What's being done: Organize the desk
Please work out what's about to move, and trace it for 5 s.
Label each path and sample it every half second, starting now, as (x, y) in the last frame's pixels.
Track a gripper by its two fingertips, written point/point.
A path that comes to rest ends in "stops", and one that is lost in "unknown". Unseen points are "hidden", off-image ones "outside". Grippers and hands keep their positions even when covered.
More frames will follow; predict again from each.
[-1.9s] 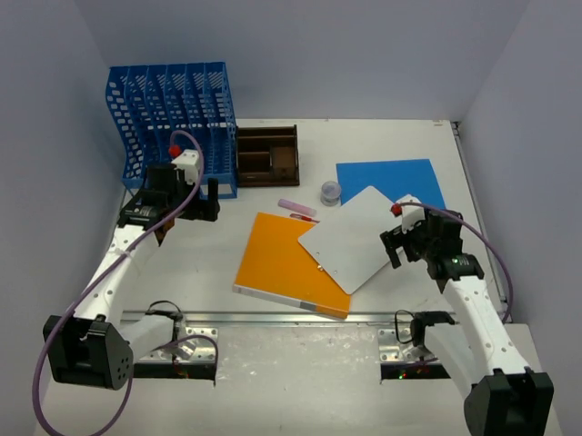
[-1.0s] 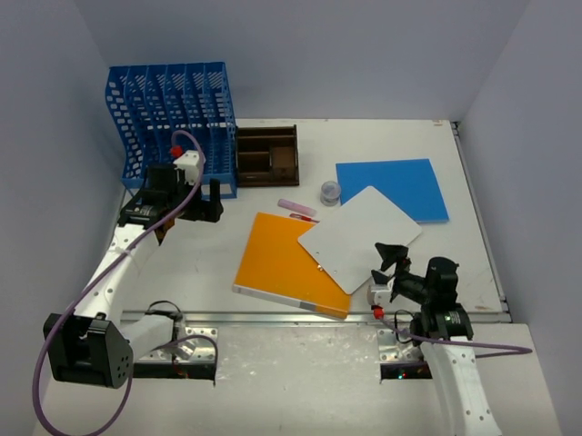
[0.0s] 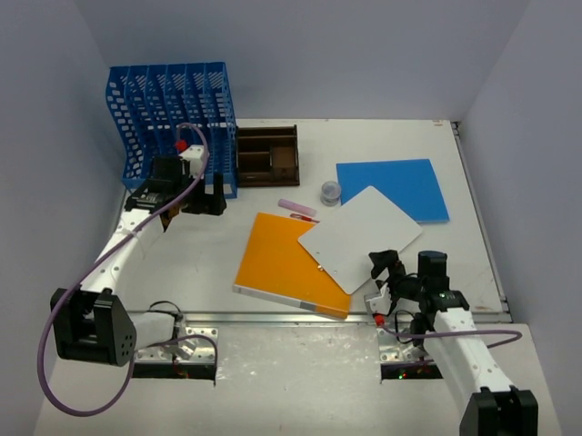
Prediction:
white clipboard: (360, 240) (356, 234) (356, 216) (339, 241) (339, 213) (346, 226) (350, 228) (350, 216) (348, 198) (343, 192) (338, 192)
orange binder: (299, 264) (299, 264) (299, 264) (299, 264) (300, 266) (293, 272) stops
robot's left gripper: (195, 200)/(225, 206) (196, 199)/(226, 204) (195, 193)/(225, 199) (196, 180)/(226, 190) (218, 178)/(240, 196) (232, 187)/(249, 210) (240, 198)/(252, 222) (256, 223)/(263, 244) (273, 221)/(277, 238) (279, 191)/(282, 205) (286, 180)/(287, 187)
robot's right gripper: (375, 282)/(368, 257) (371, 258)/(366, 241) (368, 230)/(368, 230) (364, 253)/(364, 253) (360, 211)/(360, 211) (355, 206)/(355, 206) (357, 196)/(357, 196) (357, 179)/(357, 179) (360, 159)/(360, 159) (361, 149)/(361, 149) (350, 148)/(350, 148)

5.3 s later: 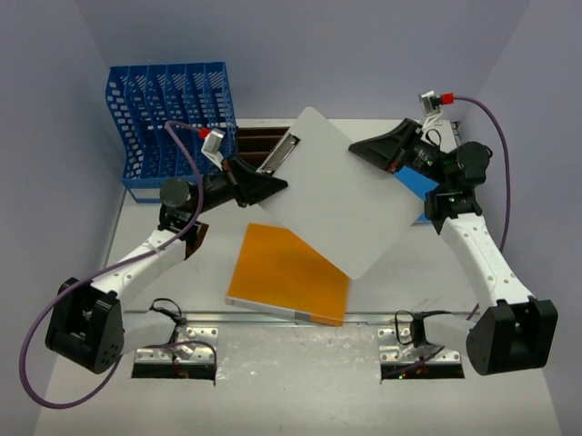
white clipboard: (335, 192) (247, 139) (158, 89) (90, 60) hidden (91, 104) (97, 104) (90, 102) (94, 106) (102, 115) (110, 113)
robot's left gripper: (287, 181)/(287, 182) (243, 157)/(244, 157) (126, 82)/(127, 82) (78, 38)/(78, 38) (69, 45)/(69, 45) (65, 58)/(65, 58) (66, 56)/(66, 56) (57, 58)/(57, 58) (59, 59)/(59, 59) (71, 72)/(71, 72) (89, 73)/(89, 73)
robot's right gripper: (350, 147)/(350, 146) (347, 156)/(355, 148) (352, 173)/(371, 156) (351, 186)/(370, 166) (349, 193)/(366, 172) (348, 196)/(364, 176) (347, 197)/(363, 177) stops

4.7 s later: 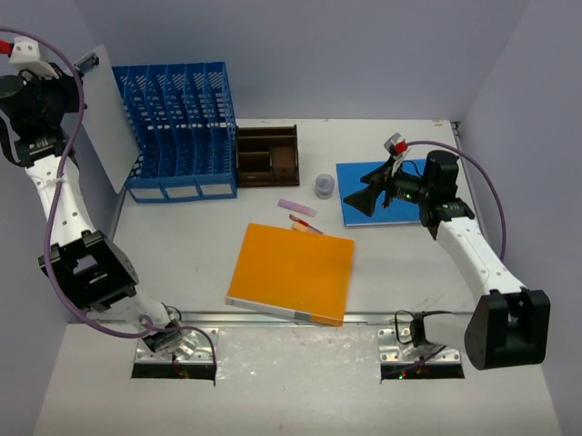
white clipboard: (105, 118) (113, 111) (114, 111) (112, 105) (113, 107) (117, 119) stops
robot's left gripper: (78, 78)/(78, 78) (93, 73)/(93, 73) (95, 83)/(95, 83) (92, 77)/(92, 77) (92, 77)/(92, 77) (92, 82)/(99, 82) (79, 83)/(108, 83) (92, 83)/(129, 96) (198, 217)/(210, 242) (207, 243)/(218, 266) (205, 234)/(218, 254)
robot's right gripper: (345, 198)/(360, 180) (345, 198)/(360, 180) (345, 198)/(360, 180) (345, 199)/(359, 180) (344, 199)/(358, 181) (343, 201)/(356, 183) (344, 203)/(357, 186) (354, 225)/(369, 203) (357, 253)/(372, 233) (356, 273)/(371, 267) (347, 272)/(362, 275)

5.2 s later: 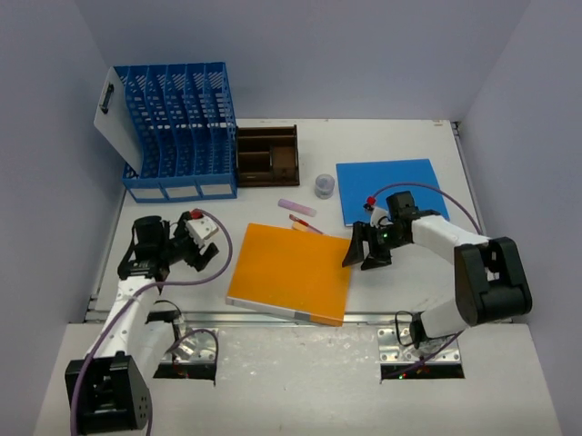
orange binder: (291, 273) (291, 273) (289, 274) (291, 274) (292, 274) (292, 260) (304, 223) (309, 212) (310, 202) (310, 208) (308, 208)
robot's left gripper: (205, 232)/(218, 251) (219, 239)/(228, 255) (232, 235)/(238, 249) (231, 236)/(240, 252) (220, 202)/(239, 233) (218, 215)/(232, 249) (250, 204)/(258, 242) (260, 229)/(260, 261) (289, 231)/(286, 264) (295, 213)/(299, 238) (301, 217)/(301, 219)
robot's right gripper: (344, 264)/(360, 268) (335, 252)/(350, 258) (332, 252)/(340, 257) (336, 253)/(336, 253) (338, 249)/(338, 249) (338, 243)/(338, 243) (352, 215)/(352, 215) (359, 203)/(359, 203) (362, 192)/(362, 192) (362, 197)/(362, 197) (360, 200)/(360, 200)

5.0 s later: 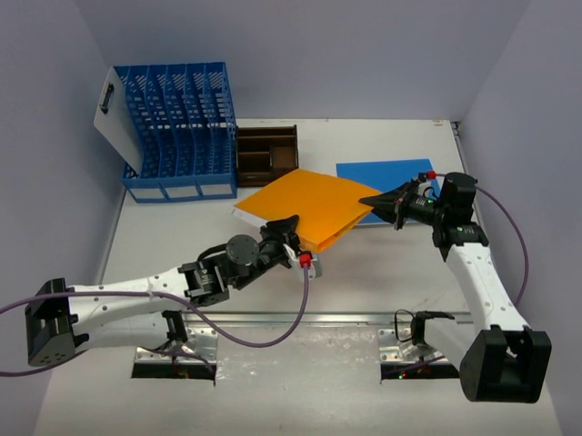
orange binder: (308, 208) (309, 215) (259, 165) (190, 101) (153, 64) hidden (107, 41) (125, 47) (116, 44) (113, 57) (117, 72)
robot's left gripper: (300, 217)/(301, 220) (300, 218)/(300, 220) (252, 175)/(254, 176) (169, 109)/(172, 109) (148, 56)/(151, 57) (139, 26)/(142, 27) (92, 20)/(95, 21) (113, 37)/(116, 37) (100, 31)/(103, 32) (106, 54)/(109, 55) (107, 78)/(110, 78)
robot's right gripper: (360, 201)/(360, 201) (360, 182)/(357, 209) (364, 163)/(364, 181) (360, 163)/(364, 179) (357, 167)/(361, 182) (357, 170)/(359, 185) (356, 171)/(358, 187) (355, 173)/(357, 189) stops

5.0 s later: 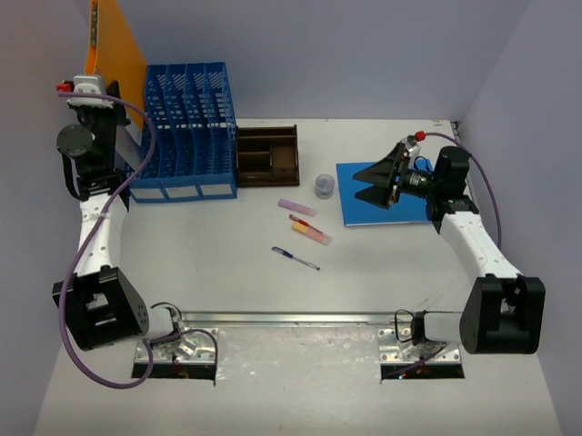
orange binder: (117, 74) (119, 87) (128, 100) (135, 111) (139, 120) stops
robot's left gripper: (107, 80)/(110, 80) (110, 99)/(113, 99) (123, 109)/(125, 109) (128, 113)/(130, 113) (113, 105)/(137, 106) (93, 51)/(130, 59) (247, 130)/(265, 152) (263, 151)/(279, 170) (263, 154)/(279, 172) (262, 154)/(278, 173) (284, 163)/(297, 184)
robot's right gripper: (354, 176)/(355, 194) (354, 177)/(355, 194) (354, 177)/(355, 194) (354, 177)/(355, 195) (353, 181)/(359, 197) (362, 195)/(382, 198) (391, 221)/(414, 211) (391, 227)/(396, 211) (390, 226)/(393, 209) (392, 223)/(393, 213) (393, 225)/(393, 225)

